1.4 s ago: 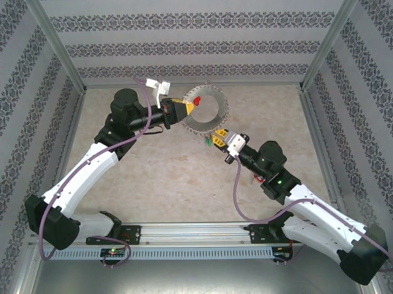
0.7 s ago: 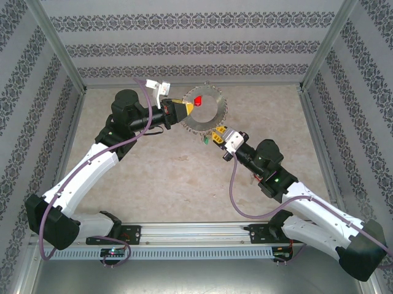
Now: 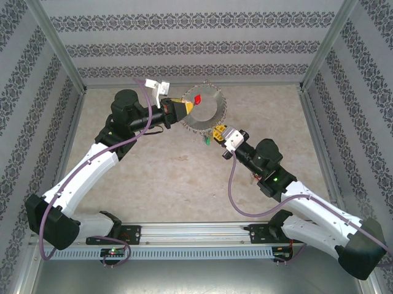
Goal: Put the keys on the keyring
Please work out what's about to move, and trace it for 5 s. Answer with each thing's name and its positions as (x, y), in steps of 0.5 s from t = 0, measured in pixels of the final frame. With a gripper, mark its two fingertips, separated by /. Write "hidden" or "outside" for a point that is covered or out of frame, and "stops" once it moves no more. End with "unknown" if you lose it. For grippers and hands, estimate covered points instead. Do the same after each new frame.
metal keyring disc: (203, 108) (201, 116) (198, 123) (197, 132) (208, 147) (207, 164) (202, 169) (202, 161) (204, 161) (206, 162) (207, 166)
red-tagged key: (197, 99) (193, 108) (190, 117) hidden (233, 165) (222, 163) (212, 157) (207, 156) hidden hidden hidden
green-tagged key: (207, 140) (206, 145) (205, 149) (204, 153) (207, 157) (203, 175) (202, 184) (207, 173) stops
robot's left gripper: (191, 104)/(192, 105) (190, 104)/(191, 104) (185, 114)/(186, 114) (182, 129)/(186, 127) (177, 156)/(184, 151) (170, 154)/(178, 151) (171, 153)/(179, 152) (185, 153)/(191, 153) (200, 151)/(204, 151) (193, 147)/(199, 153) (198, 161)/(201, 174)
robot's right gripper: (214, 129)/(216, 127) (214, 128)/(214, 128) (214, 135)/(214, 134) (213, 141)/(213, 141) (212, 144)/(212, 144) (206, 162)/(206, 161) (211, 180)/(211, 179) (213, 168)/(213, 168) (215, 160)/(215, 159) (214, 160)/(215, 160) (212, 163)/(212, 162)

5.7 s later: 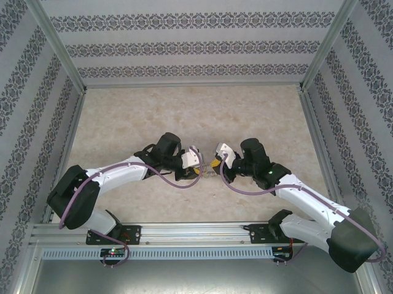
metal keyring disc: (208, 170) (208, 166) (209, 164) (209, 164) (210, 163) (210, 162) (211, 157) (211, 148) (211, 142) (210, 140) (205, 135)
green-tagged key: (206, 176) (202, 176) (200, 175) hidden hidden (201, 173) (204, 168) (202, 164) (201, 161) (200, 159) (198, 154)
robot's left gripper: (200, 167)/(201, 173) (200, 168)/(200, 169) (201, 169)/(201, 169) (201, 169)/(201, 169) (201, 169)/(201, 169) (201, 167)/(201, 168) (201, 164)/(201, 164) (200, 155)/(200, 155) (200, 153)/(200, 154) (199, 152)/(199, 153) (196, 144)/(196, 144)
robot's right gripper: (211, 165)/(211, 165) (214, 166)/(214, 165) (215, 167)/(216, 167) (216, 170)/(216, 169) (215, 169)/(216, 168) (214, 165)/(218, 162) (224, 163)/(228, 161) (214, 156)/(217, 152) (209, 147)/(211, 144) (212, 149)/(216, 145) (211, 137)/(215, 135)

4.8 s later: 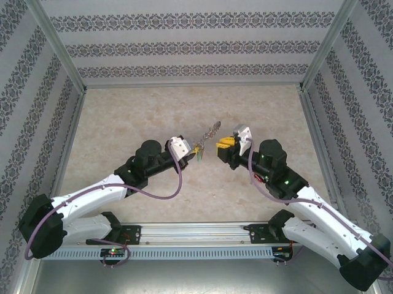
robot's right gripper: (216, 145)/(220, 141) (205, 136)/(209, 137) (202, 135)/(206, 137) (203, 134)/(205, 135) (203, 134)/(205, 135) (204, 133)/(206, 134) (204, 133)/(207, 134) (203, 131)/(207, 132) (204, 133)/(205, 133) (205, 135)/(205, 135) (207, 139)/(208, 139)

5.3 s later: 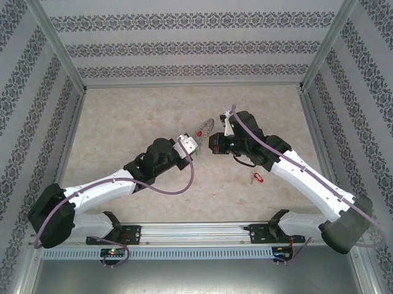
red-tagged key: (200, 134) (202, 135) (204, 135) (206, 135) (208, 135) (209, 136) stops
robot's right gripper: (209, 142)/(209, 142) (209, 149)/(214, 146) (204, 148)/(208, 144) (206, 145)/(210, 140) (207, 143)/(212, 137) stops

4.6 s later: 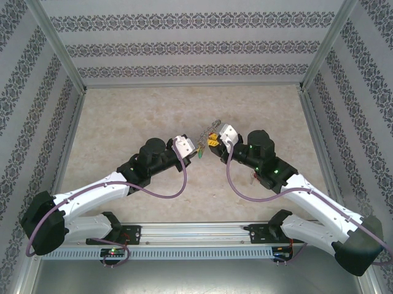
metal keyring disc: (208, 135) (208, 135) (208, 135) (207, 136) (203, 156) (201, 159) (196, 171) stops
red-tagged key: (211, 134) (211, 135) (210, 136) (205, 143) (199, 175) (200, 159) (193, 170) stops
green-tagged key: (200, 154) (200, 154) (200, 154) (200, 155) (208, 161) (208, 171) (202, 181) stops
robot's left gripper: (198, 146)/(198, 146) (198, 146)/(198, 146) (198, 146)/(198, 147) (199, 147)/(199, 147) (200, 152)/(204, 163) (186, 157)/(191, 167) (190, 156)/(192, 165) (192, 162)/(193, 170) (195, 162)/(196, 168) (195, 163)/(196, 166) (195, 163)/(195, 164)
robot's right gripper: (208, 141)/(210, 138) (208, 141)/(209, 140) (208, 140)/(209, 139) (208, 138)/(209, 138) (206, 143)/(207, 143) (203, 154)/(203, 154) (198, 165)/(198, 165) stops

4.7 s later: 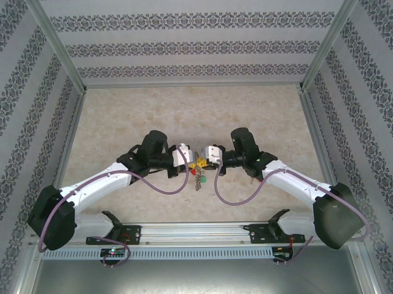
metal keyring disc: (198, 171) (196, 170) (194, 169) (191, 169) (188, 168) (189, 169) (191, 170) stops
green-tagged key: (203, 179) (200, 180) (197, 180) (194, 181) (190, 182) (191, 183) (194, 184) (196, 183) stops
robot's left gripper: (195, 162)/(195, 165) (195, 164)/(195, 164) (192, 161)/(192, 162) (187, 168)/(187, 168) (188, 167)/(188, 168) (188, 167)/(188, 168) (188, 166)/(188, 167) (189, 166)/(189, 166) stops
robot's right gripper: (197, 164)/(197, 163) (197, 164)/(197, 161) (201, 161)/(201, 158) (199, 163)/(199, 160) (194, 168)/(194, 164) (193, 167)/(193, 164) (199, 168)/(200, 164) (201, 171)/(202, 167) (196, 170)/(197, 166) (194, 166)/(194, 163) (194, 164)/(194, 164)

